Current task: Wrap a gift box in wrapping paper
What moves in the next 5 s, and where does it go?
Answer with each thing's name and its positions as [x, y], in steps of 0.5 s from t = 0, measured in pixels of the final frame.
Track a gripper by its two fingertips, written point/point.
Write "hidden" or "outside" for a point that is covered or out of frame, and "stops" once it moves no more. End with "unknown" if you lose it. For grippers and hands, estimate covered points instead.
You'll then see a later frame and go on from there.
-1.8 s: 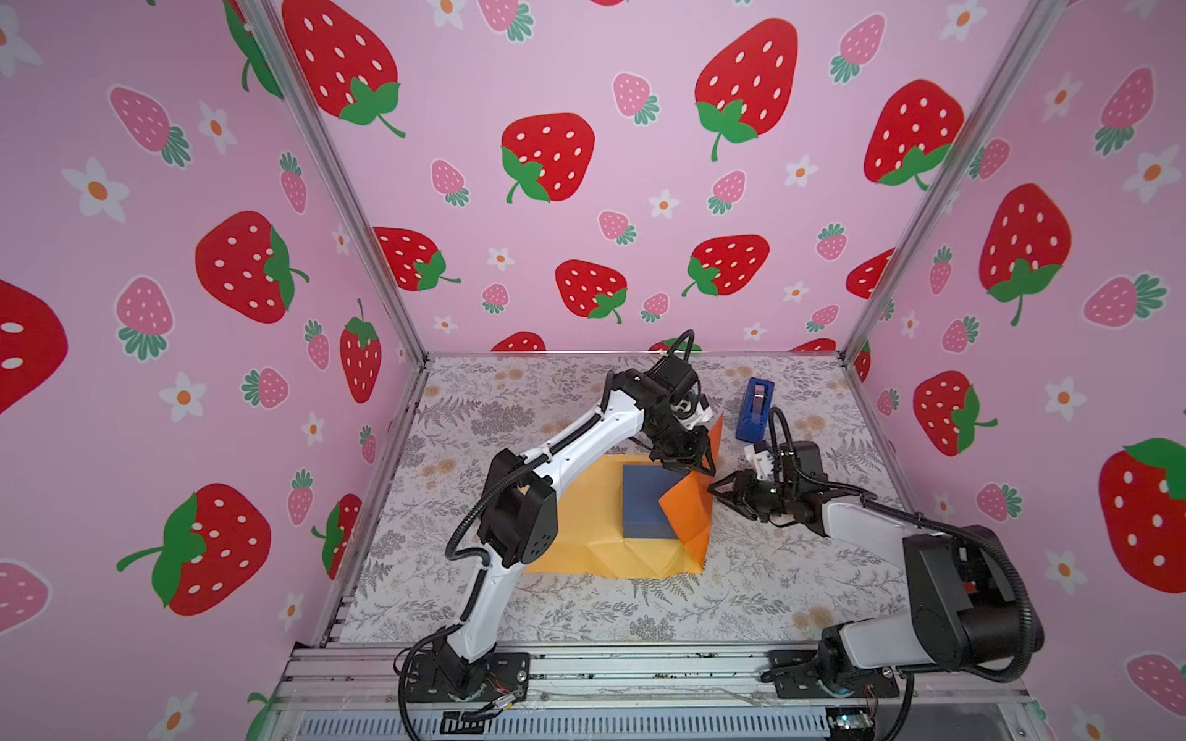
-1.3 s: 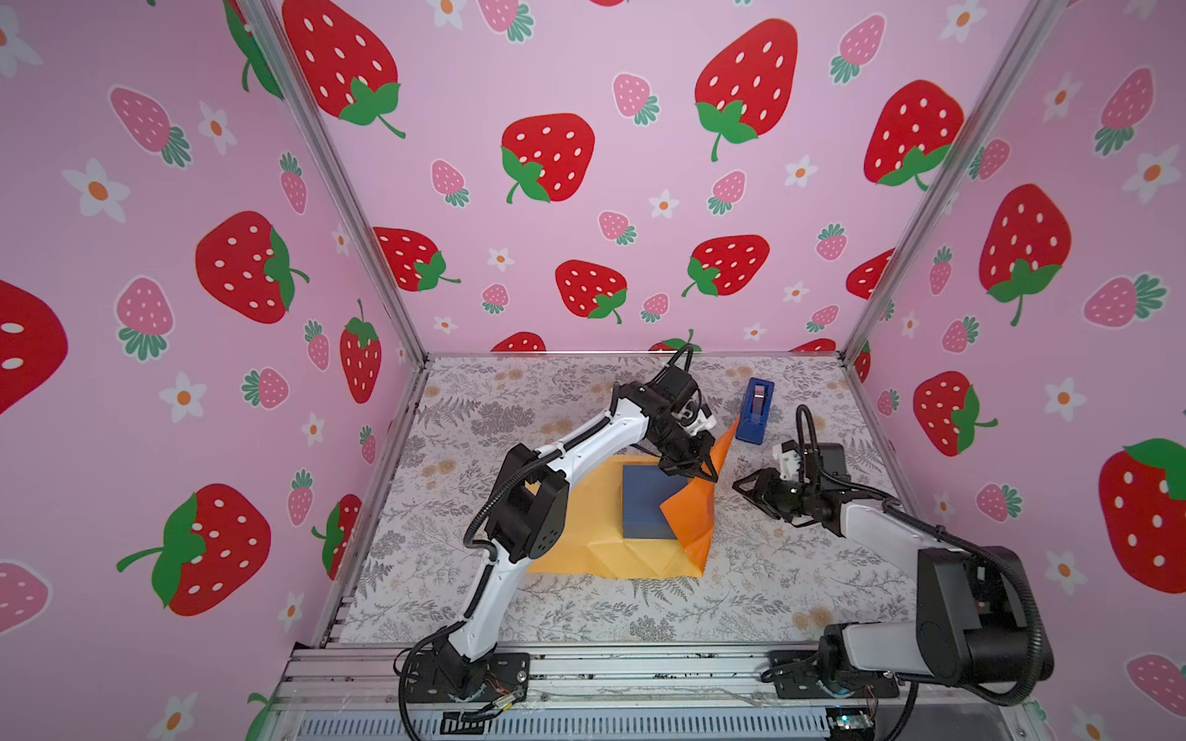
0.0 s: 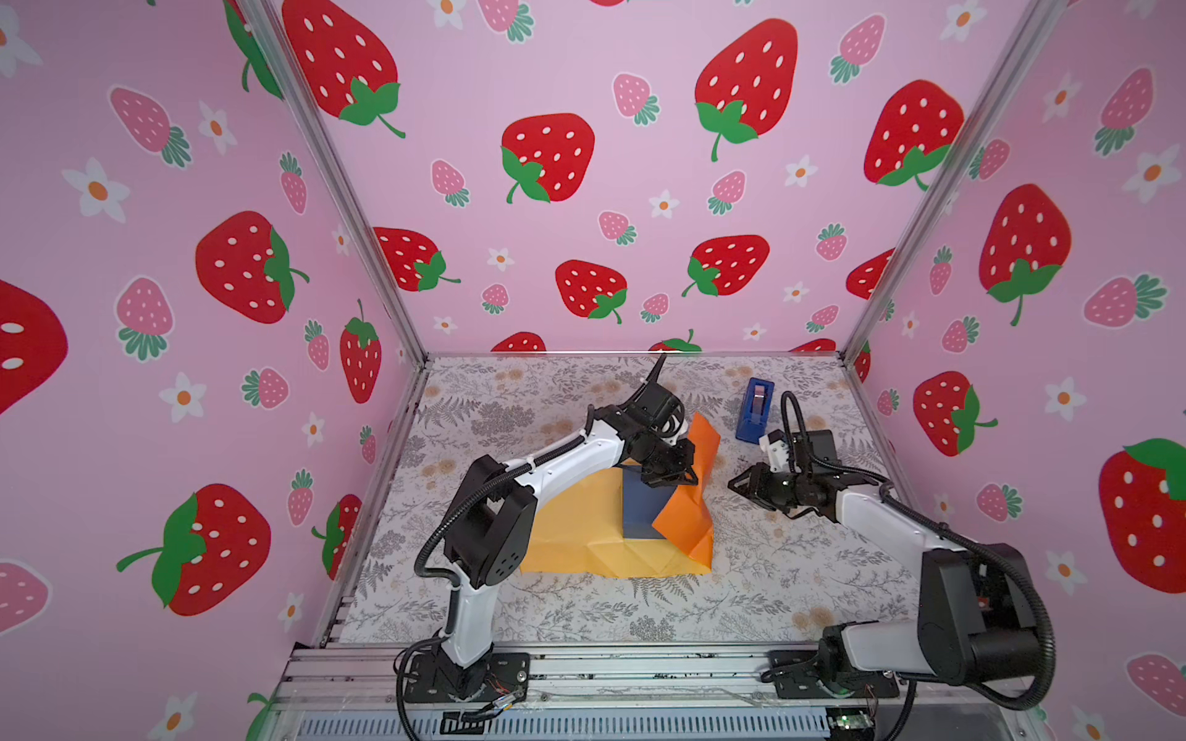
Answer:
robot's left gripper: [697, 481]/[698, 481] [710, 485]/[717, 481] [717, 468]/[738, 462] [736, 503]/[738, 503] [728, 516]/[732, 516] [741, 524]/[742, 524] [710, 498]/[725, 497] [615, 496]/[640, 486] [631, 498]/[654, 487] [644, 462]/[668, 456] [679, 465]/[704, 461]
robot's right gripper: [728, 485]/[736, 490] [728, 487]/[735, 492] [728, 501]/[735, 507] [739, 497]/[745, 503] [739, 498]/[744, 504] [738, 499]/[744, 505] [737, 499]/[743, 505] [736, 501]/[741, 507] [736, 495]/[741, 501] [713, 494]/[719, 499] [701, 492]/[707, 496]

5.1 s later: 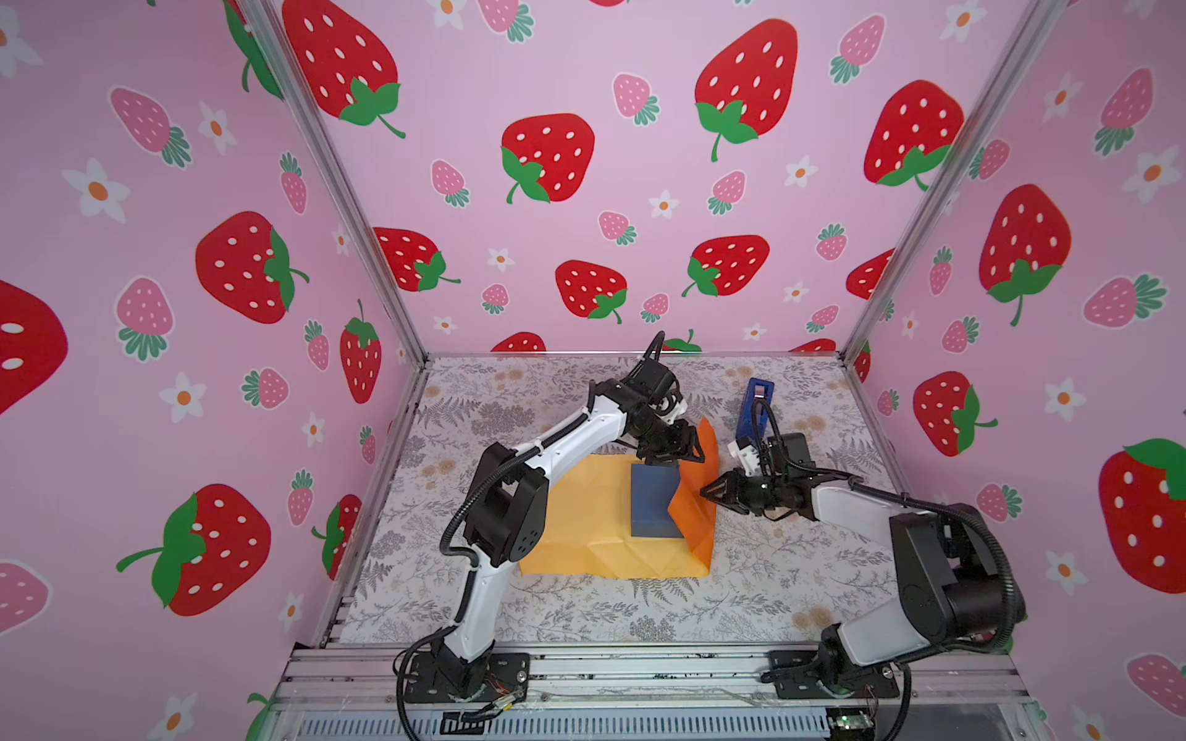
robot's left gripper: [680, 463]/[704, 460] [695, 462]/[696, 462] [682, 463]/[683, 463] [648, 487]/[648, 487] [629, 494]/[629, 494] [623, 495]/[628, 494] [614, 501]/[631, 499] [620, 500]/[629, 499] [621, 499]/[628, 498] [621, 499]/[627, 498] [559, 462]/[577, 456]
robot's right gripper: [701, 492]/[707, 496] [702, 489]/[708, 493] [716, 463]/[722, 466] [715, 469]/[721, 473] [695, 467]/[701, 470] [657, 487]/[662, 490] [654, 488]/[660, 491] [642, 500]/[648, 501] [641, 520]/[646, 520] [640, 486]/[644, 488] [639, 489]/[644, 491]

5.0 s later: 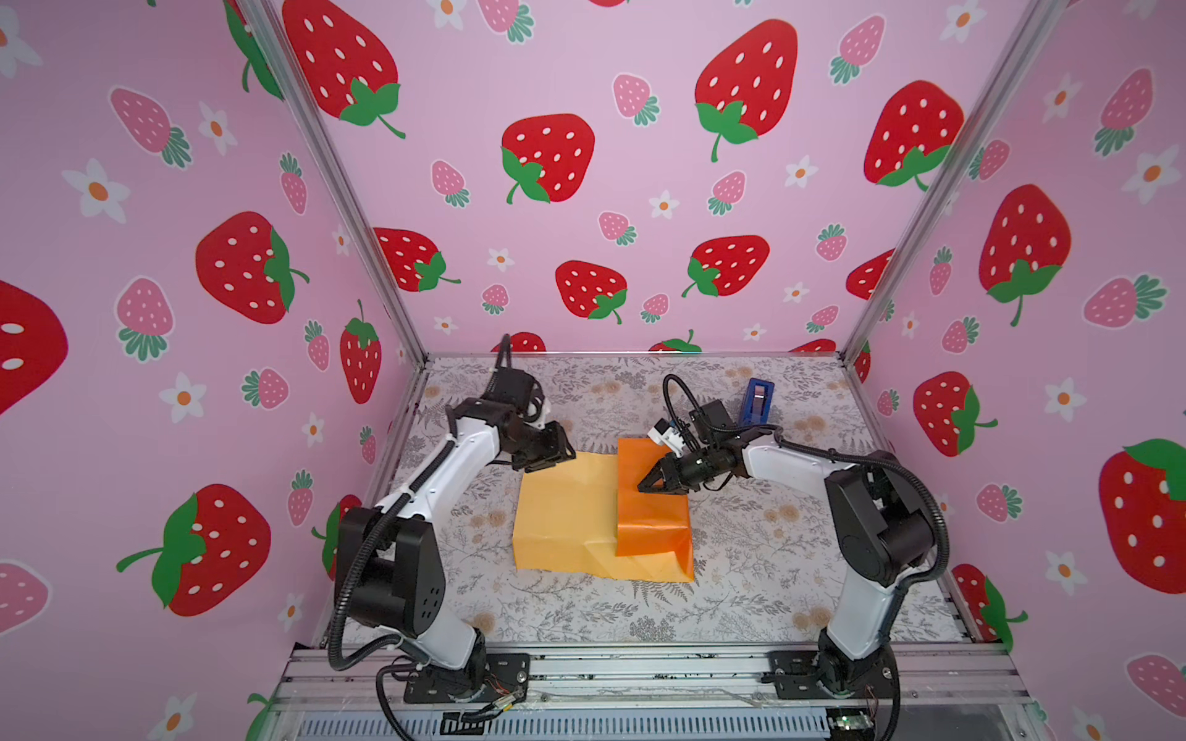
orange wrapping paper: [608, 513] [608, 512] [608, 510] [610, 509] [623, 508] [647, 508] stops
robot's left gripper: [559, 462]/[576, 456] [505, 500]/[527, 486] [524, 495]/[530, 490] [528, 491]/[529, 490] [575, 472]/[575, 472] [632, 464]/[632, 464] [659, 470]/[660, 470] [659, 471]/[660, 471] [661, 478]/[661, 478] [666, 470]/[666, 470] [676, 475]/[677, 475]
robot's right gripper: [639, 489]/[644, 491] [639, 489]/[644, 491] [640, 490]/[644, 491] [640, 490]/[644, 491] [637, 491]/[641, 493] [637, 492]/[642, 494] [640, 492]/[644, 493] [667, 501]/[671, 504] [677, 488]/[681, 490] [694, 494]/[699, 497] [684, 493]/[688, 496]

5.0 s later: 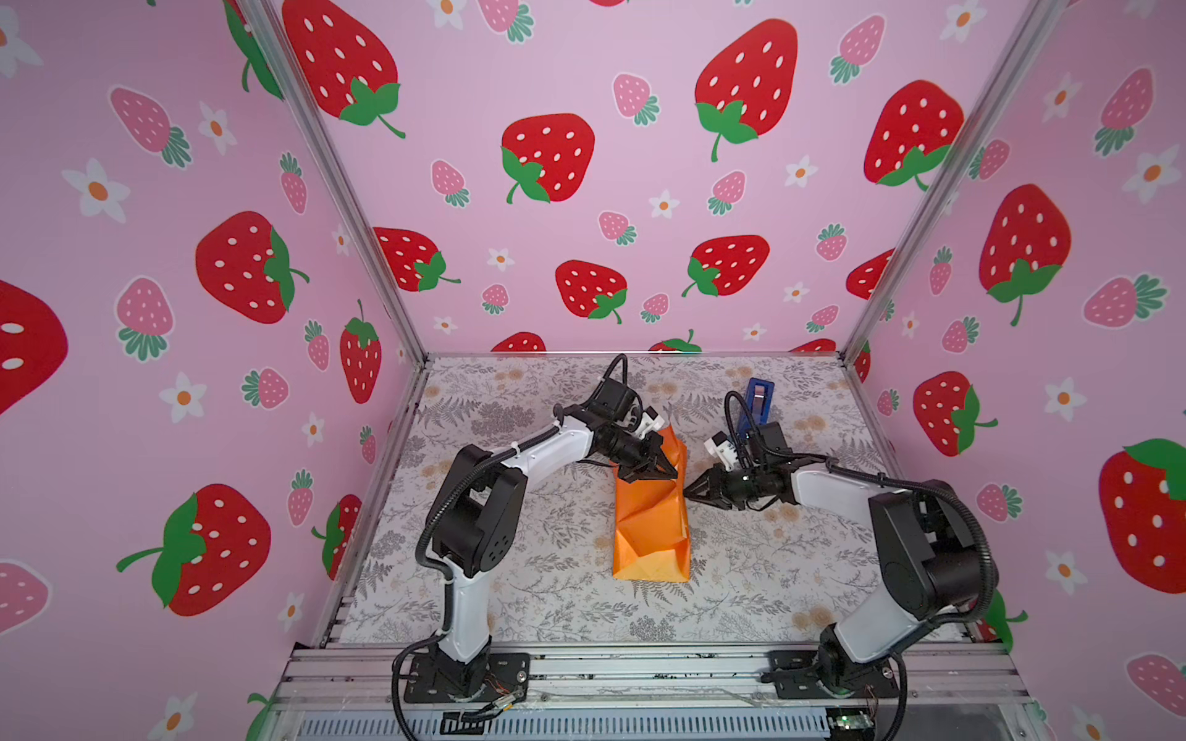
robot's left gripper: [676, 475]/[677, 475] [681, 487]/[689, 482] [683, 486]/[683, 486] [680, 484]/[680, 484] [669, 476]/[669, 476] [659, 498]/[659, 498] [658, 499]/[659, 498] [658, 498]/[659, 498] [657, 498]/[657, 498] [656, 491]/[656, 491] [648, 502]/[648, 502]
robot's right gripper: [684, 493]/[688, 496] [686, 493]/[691, 496] [681, 479]/[684, 482] [681, 489]/[684, 491] [681, 491]/[685, 494] [662, 487]/[665, 489] [676, 528]/[680, 530] [657, 529]/[661, 530] [674, 490]/[679, 491] [665, 489]/[669, 491] [665, 476]/[669, 478]

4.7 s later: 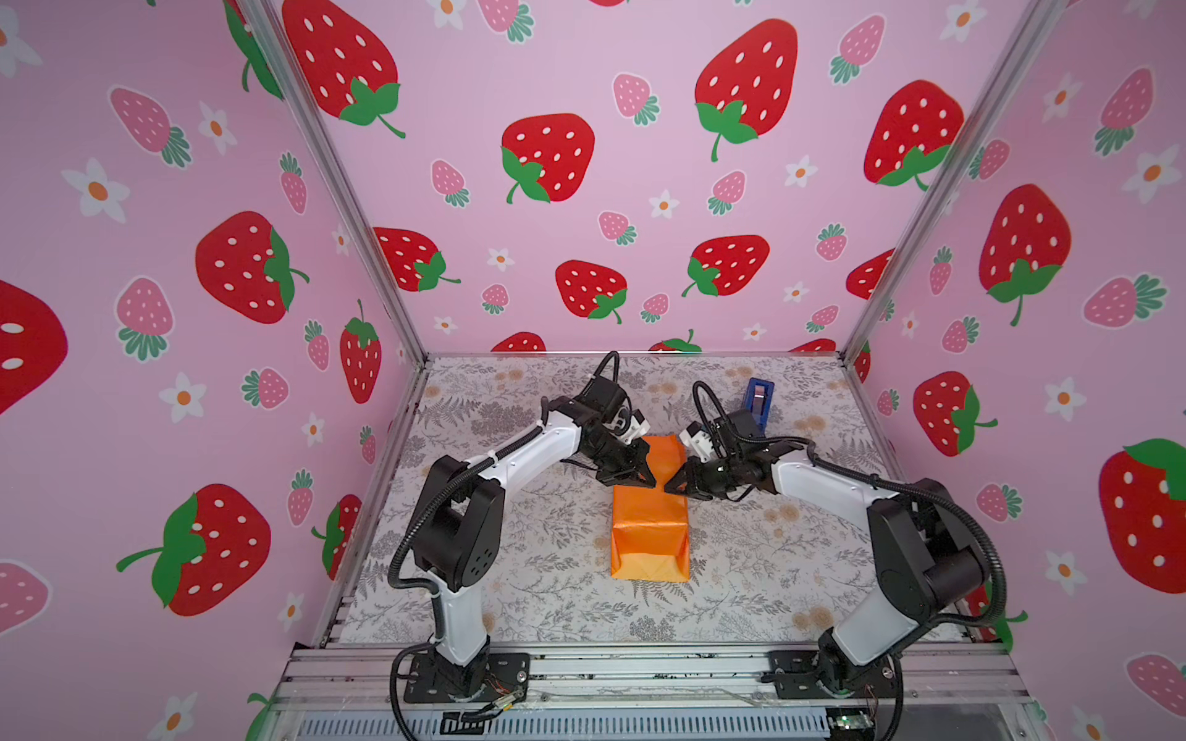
robot's left gripper: [654, 484]/[654, 484] [648, 502]/[648, 501] [648, 501]/[648, 501] [651, 499]/[651, 499] [646, 481]/[646, 481] [634, 473]/[641, 472] [584, 491]/[606, 481] [609, 489]/[630, 479] [619, 490]/[637, 489] stops
robot's right gripper: [665, 489]/[669, 491] [656, 450]/[660, 452] [675, 459]/[688, 464] [664, 474]/[676, 479] [669, 479]/[674, 481] [669, 471]/[686, 477] [669, 477]/[684, 483] [666, 481]/[679, 487] [667, 483]/[679, 489] [686, 463]/[706, 470] [675, 491]/[687, 496]

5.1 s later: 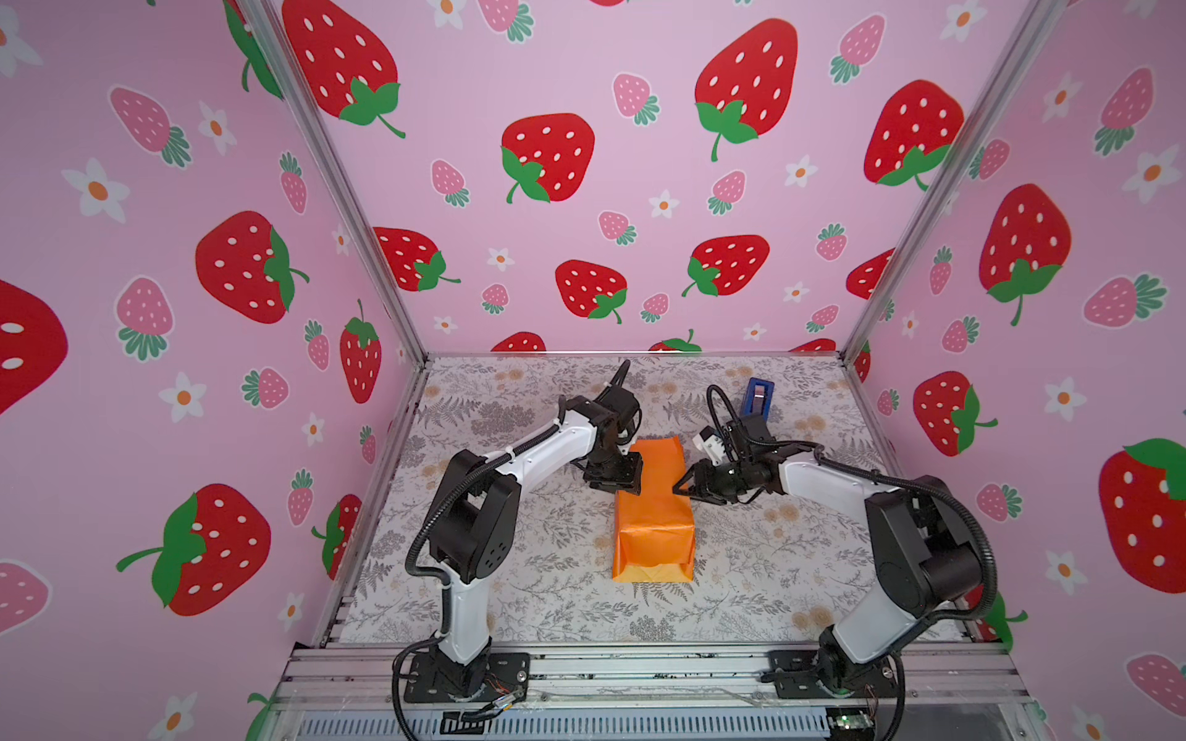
robot's left gripper: [618, 490]/[640, 492] [654, 459]/[669, 459] [657, 497]/[661, 497] stops
robot's right gripper: [675, 490]/[685, 495] [674, 489]/[683, 494] [677, 488]/[687, 493] [753, 392]/[762, 401] [758, 410]/[763, 418] [749, 409]/[751, 413] [750, 411]/[750, 411] [748, 436]/[748, 436] [751, 455]/[751, 455] [755, 464]/[755, 464] [693, 465]/[693, 465]

